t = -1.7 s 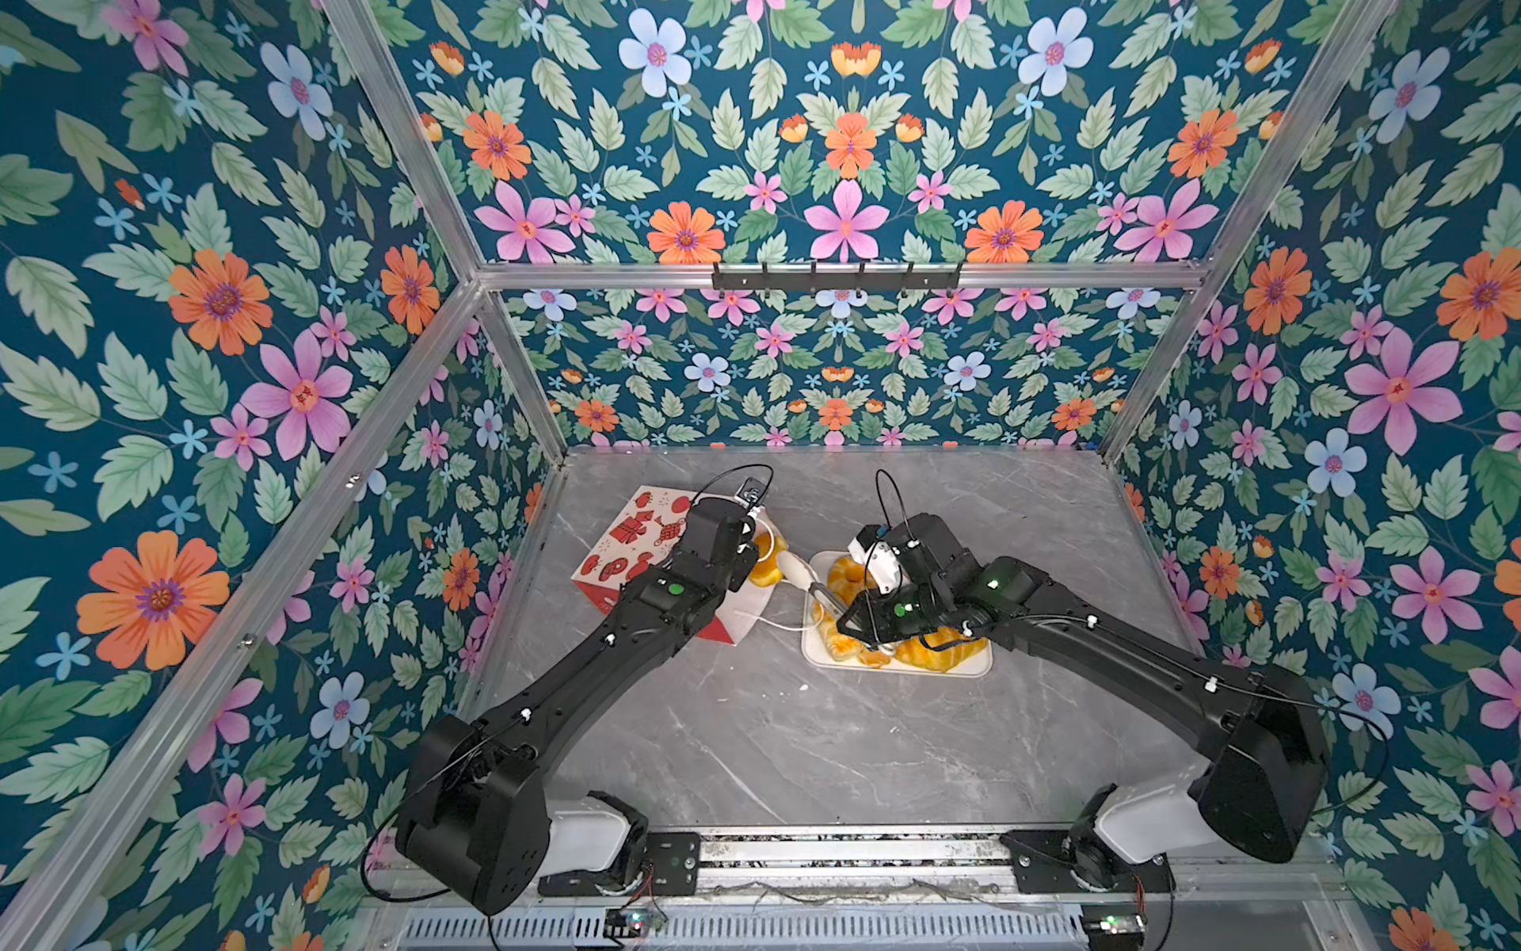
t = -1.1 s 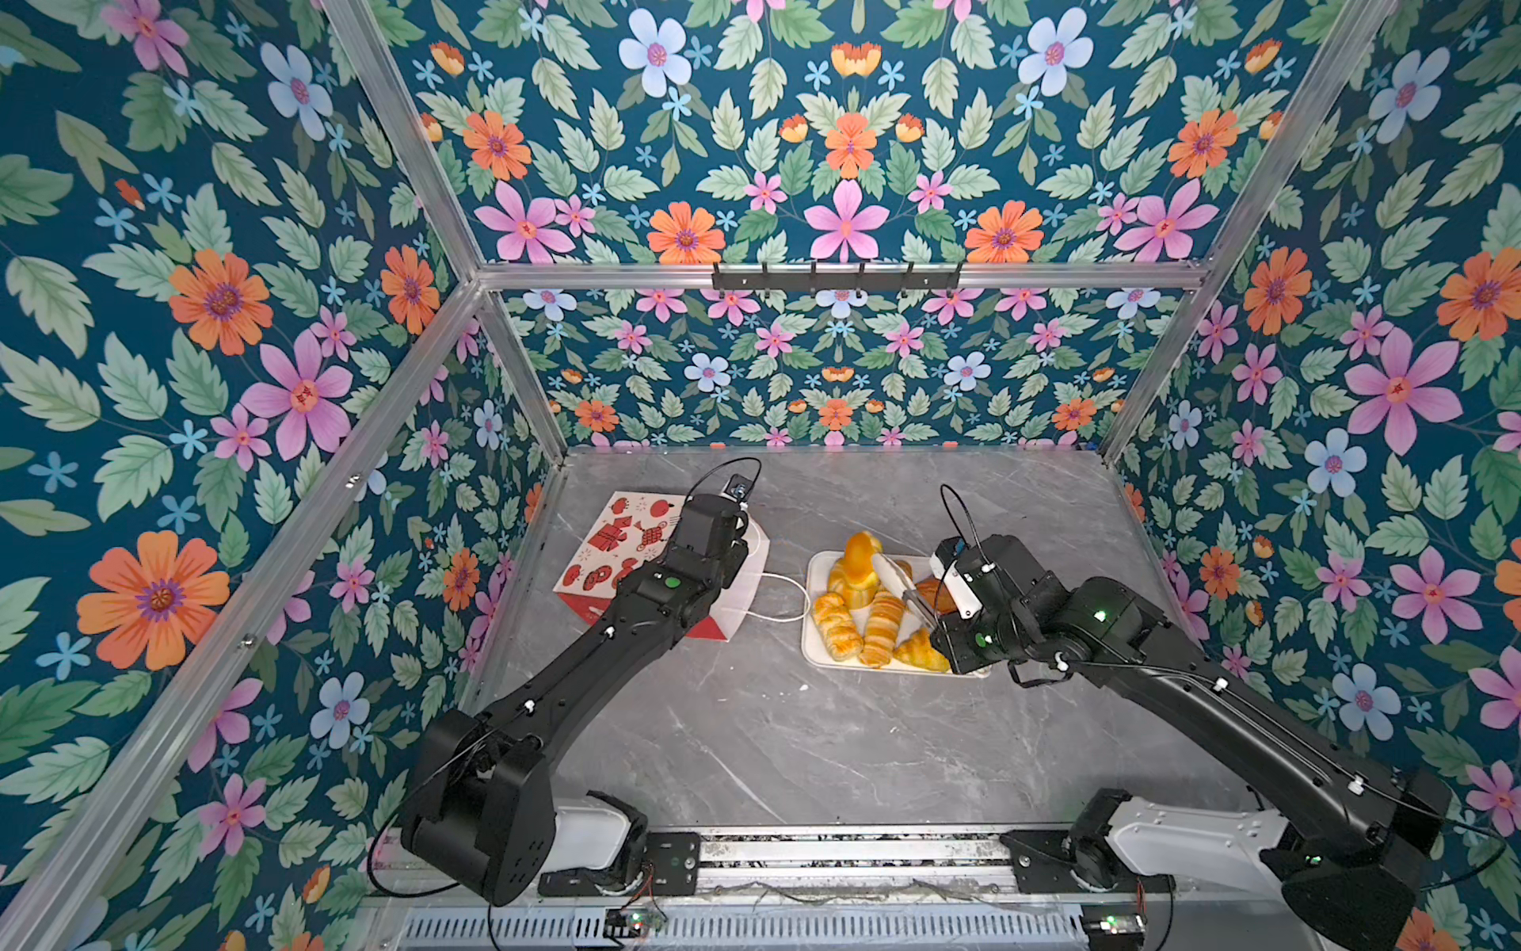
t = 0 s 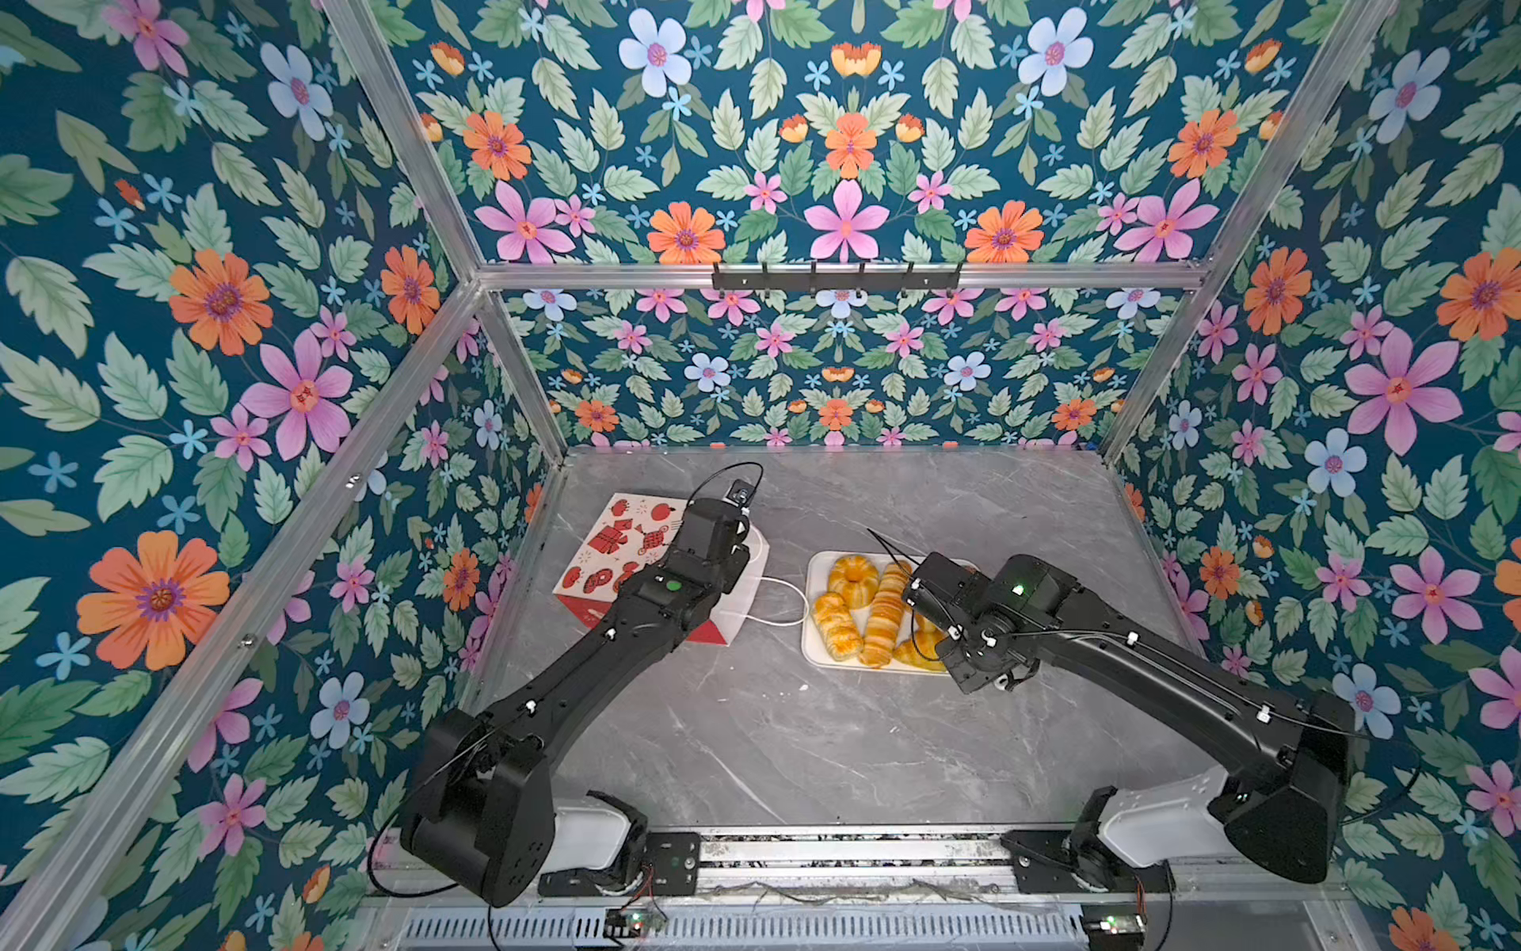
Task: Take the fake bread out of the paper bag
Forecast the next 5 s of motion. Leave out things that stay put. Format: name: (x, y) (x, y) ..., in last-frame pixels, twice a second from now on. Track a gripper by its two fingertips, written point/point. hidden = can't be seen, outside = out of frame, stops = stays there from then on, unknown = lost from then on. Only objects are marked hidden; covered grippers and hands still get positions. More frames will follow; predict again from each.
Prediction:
red and white paper bag: (661, 566) (661, 566) (664, 566) (676, 564) (700, 553) (708, 552) (712, 560) (719, 559) stops
metal tongs with white tips: (927, 621) (916, 627) (892, 626) (838, 619) (771, 607) (757, 602) (752, 597) (737, 576) (734, 567) (721, 558) (716, 553)
robot's left gripper: (714, 535)/(714, 535) (716, 536)/(716, 536) (718, 534)/(718, 534) (723, 536)/(723, 536) (733, 516)/(733, 516) (738, 511)/(738, 511) (744, 532)/(744, 532) (749, 528)/(749, 528) (754, 526)/(754, 526) stops
robot's right gripper: (971, 665)/(984, 657) (941, 683)/(960, 672) (936, 658)/(955, 649) (861, 659)/(875, 653) (788, 633)/(800, 628) (767, 622)/(778, 618) (780, 631)/(793, 627) (761, 617)/(778, 613) (762, 602)/(780, 600) (751, 602)/(768, 601) (741, 591)/(758, 591)

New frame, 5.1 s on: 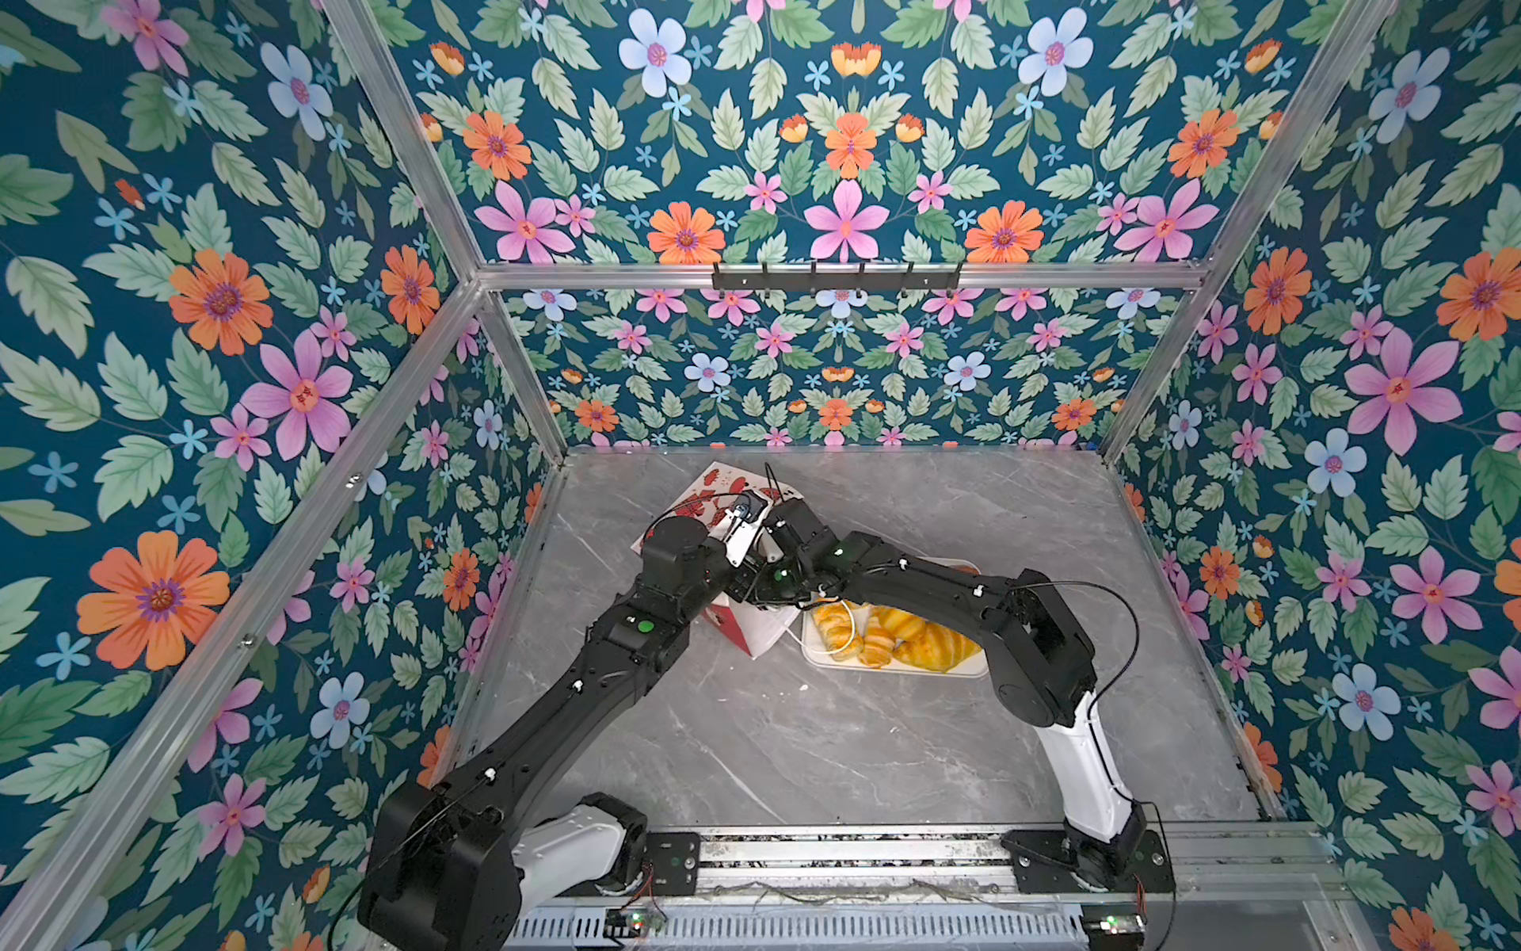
red and white paper bag: (725, 556) (724, 558) (717, 554) (709, 550) (693, 553) (672, 553) (661, 553) (661, 555) (681, 548) (712, 535) (742, 522)
metal tongs with white tips: (715, 552) (720, 555) (759, 568) (798, 581) (865, 591) (895, 604) (903, 607) (907, 597) (944, 595) (998, 596) (1053, 597)
ring-shaped bread: hidden hidden hidden (753, 566) (812, 573) (842, 591) (850, 604) stops
robot's left gripper: (761, 529)/(761, 529) (759, 531)/(759, 531) (755, 525)/(755, 525) (743, 521)/(743, 521) (724, 517)/(724, 517) (695, 517)/(695, 517) (685, 525)/(685, 525) (685, 525)/(685, 525) (687, 526)/(687, 526) (688, 516)/(688, 516) (712, 485)/(712, 485)
robot's right gripper: (738, 589)/(754, 589) (745, 594)/(756, 594) (776, 605)/(788, 603) (822, 617)/(833, 616) (884, 626)/(896, 624) (926, 631)/(939, 627) (921, 627)/(935, 623) (915, 619)/(931, 614) (915, 614)/(935, 608) (940, 593)/(962, 588) (1038, 613)/(1059, 615)

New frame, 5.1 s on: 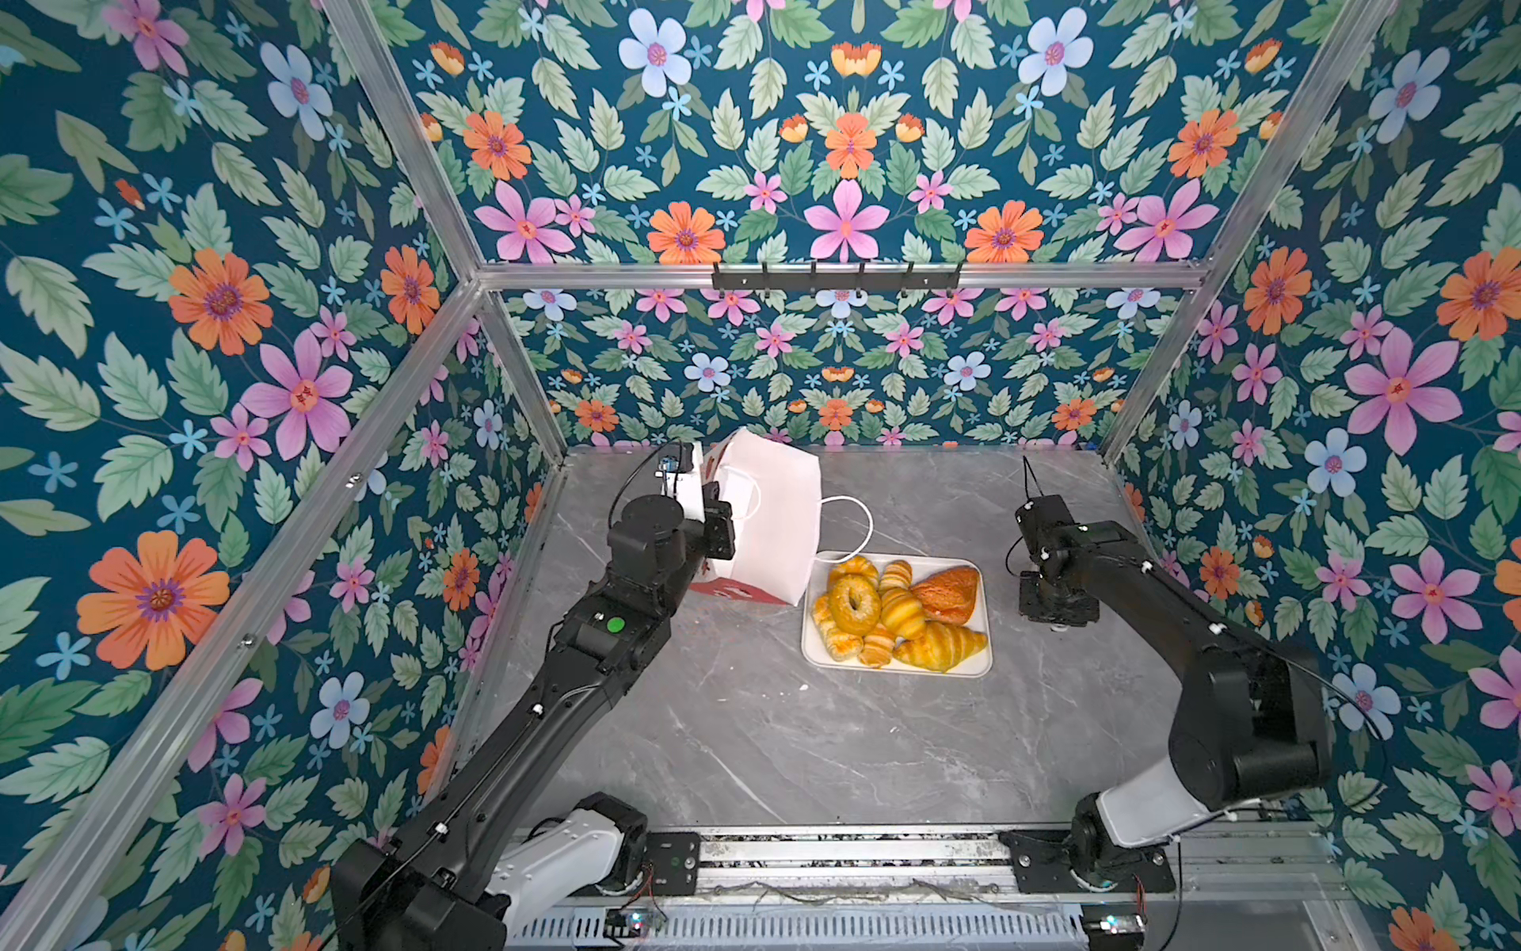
red and white paper bag: (746, 521) (760, 527) (772, 539) (781, 559) (768, 556) (756, 566) (713, 578) (715, 593) (708, 578) stops
robot's left gripper: (716, 485)/(716, 485) (733, 493)/(733, 493) (744, 493)/(744, 493) (746, 509)/(746, 509) (721, 507)/(731, 502) (685, 510)/(728, 488) (672, 521)/(714, 501) (680, 521)/(701, 510) (684, 512)/(705, 501) stops
robot's right gripper: (1043, 616)/(1064, 618) (1038, 631)/(1074, 635) (1039, 615)/(1089, 624) (1035, 613)/(1085, 623) (1032, 613)/(1082, 623) (1032, 613)/(1081, 623) (1029, 612)/(1078, 622) (995, 587)/(1043, 593) (846, 643)/(883, 644) (781, 652)/(816, 654) (782, 646)/(784, 646)

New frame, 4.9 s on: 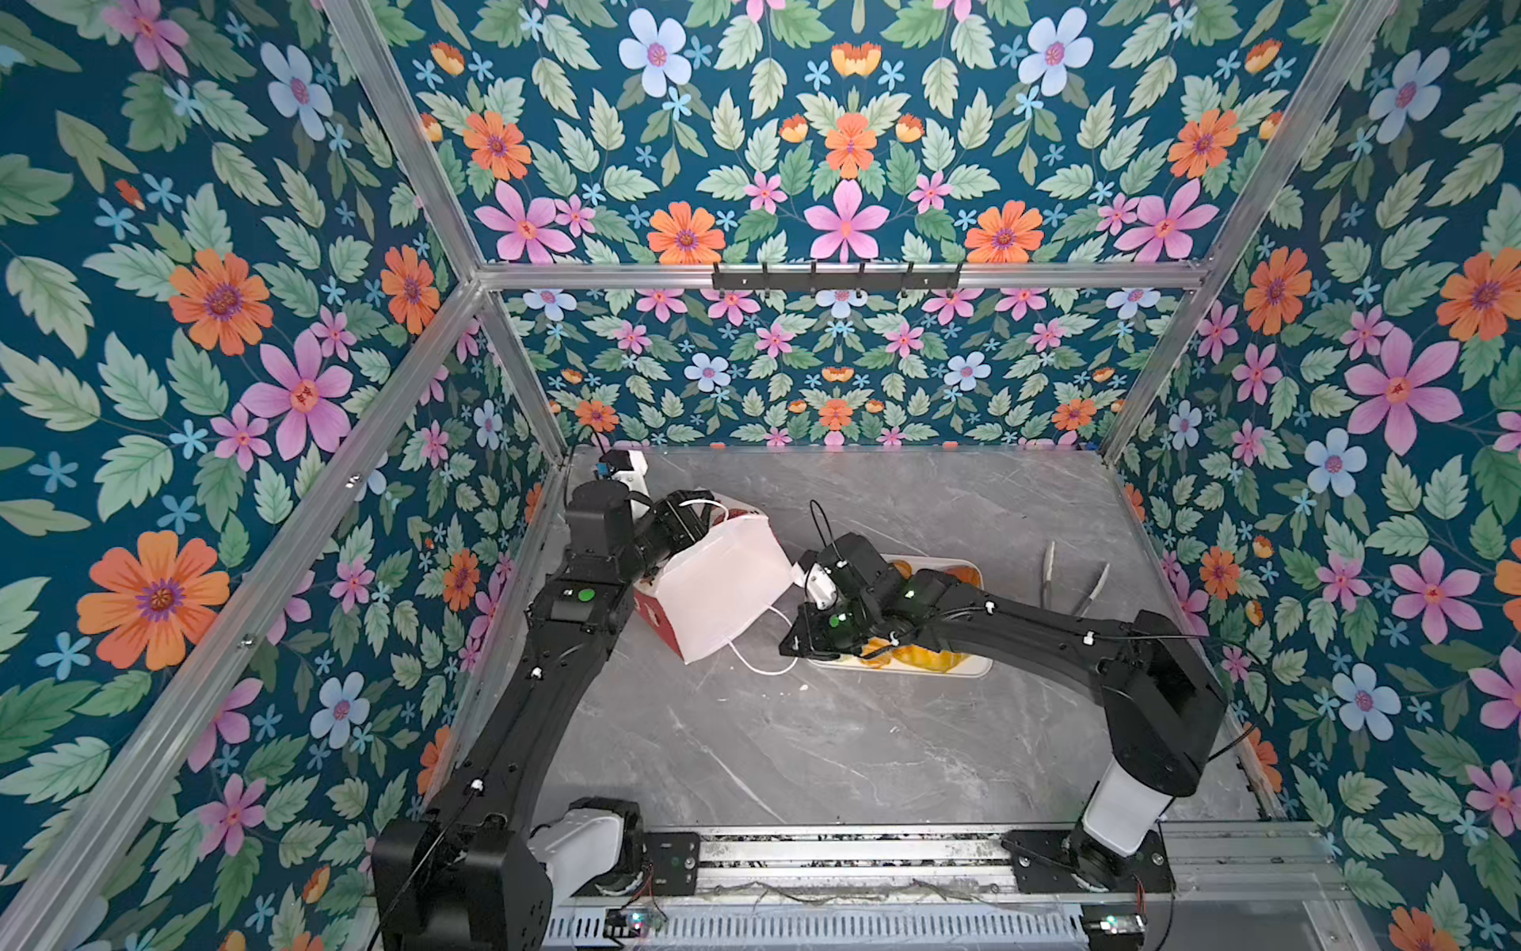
red and white paper bag: (708, 575) (720, 569) (728, 553) (735, 549) stops
robot's left gripper: (689, 506)/(710, 494) (679, 515)/(713, 497) (676, 513)/(718, 497) (671, 504)/(715, 489) (664, 495)/(709, 480) (634, 495)/(688, 480) (627, 500)/(683, 486) (568, 583)/(619, 550) (593, 596)/(639, 564) (613, 583)/(658, 556) (626, 594)/(670, 570)
robot's right gripper: (781, 649)/(784, 650) (795, 593)/(797, 593) (813, 555)/(815, 556) (812, 532)/(814, 532) (812, 515)/(814, 515) (813, 511)/(837, 512) (846, 491)/(877, 493) (933, 528)/(974, 530) (971, 563)/(1014, 569) stops

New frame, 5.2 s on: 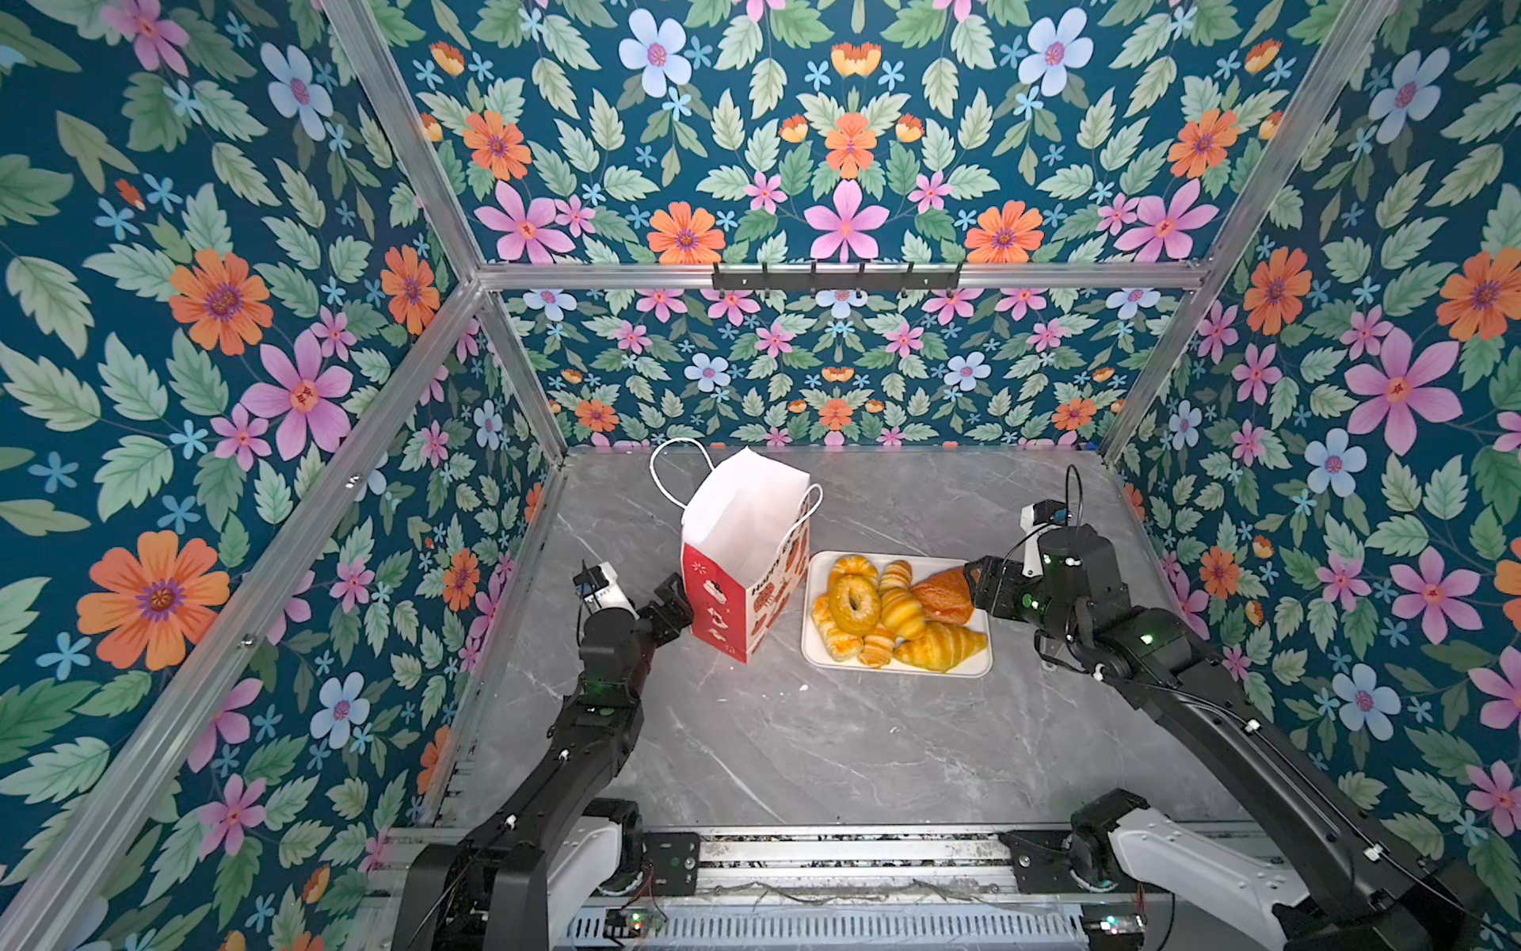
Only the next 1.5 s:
robot's left gripper: (632, 600)/(675, 577) (590, 600)/(648, 578) (588, 587)/(646, 574) (589, 582)/(647, 570)
robot's right gripper: (966, 569)/(1008, 577) (1009, 586)/(1059, 596) (1037, 587)/(1085, 597) (1034, 584)/(1082, 594)

